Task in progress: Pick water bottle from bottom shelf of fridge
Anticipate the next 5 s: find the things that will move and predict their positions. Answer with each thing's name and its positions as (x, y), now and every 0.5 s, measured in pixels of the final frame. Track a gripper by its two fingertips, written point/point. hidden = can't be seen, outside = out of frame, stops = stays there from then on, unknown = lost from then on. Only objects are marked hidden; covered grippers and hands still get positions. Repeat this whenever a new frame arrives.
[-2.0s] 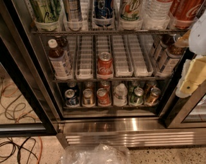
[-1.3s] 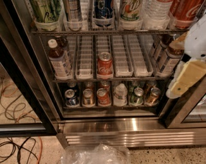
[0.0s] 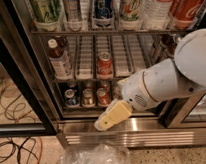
robot gripper: (97, 127)/(118, 83) (96, 130)/(120, 85) (101, 147)/(131, 97) (109, 156)/(143, 114) (111, 159)/(147, 119) (112, 146)/(150, 112) (114, 125)/(153, 99) (112, 128)/(150, 101) (111, 131)/(148, 103) (106, 136)/(139, 107) (103, 136)/(134, 109)

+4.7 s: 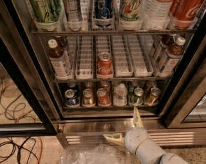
robot gripper: (104, 135)/(135, 107) (103, 136)/(134, 109) (103, 133)/(136, 108) (105, 128)/(138, 105) (104, 124)/(137, 102) (104, 120)/(137, 100) (104, 117)/(136, 98) (105, 113)/(136, 95) (108, 108)/(136, 94) (111, 104)/(133, 93) (115, 101)/(128, 94)

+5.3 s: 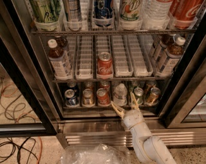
clear water bottle: (120, 95) (120, 95) (120, 95) (120, 95) (120, 94) (120, 94) (119, 94) (119, 94) (118, 95) (119, 96) (120, 99)
robot gripper: (111, 102)/(131, 93) (113, 100)/(131, 91) (112, 98)/(131, 89) (110, 98)/(129, 89) (108, 97)/(128, 88) (108, 95)/(127, 87) (112, 94)/(125, 88) (112, 95)/(124, 88) (111, 95)/(123, 88) (111, 97)/(124, 90) (114, 101)/(126, 94)

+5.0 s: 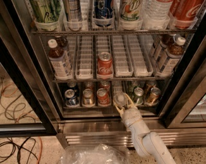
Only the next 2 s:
clear water bottle: (120, 99) (119, 98) (114, 93) (111, 96) (116, 102)
robot gripper: (114, 101)/(126, 94) (111, 99)/(123, 91) (106, 95)/(117, 86) (104, 99)/(116, 89) (109, 107)/(121, 96)

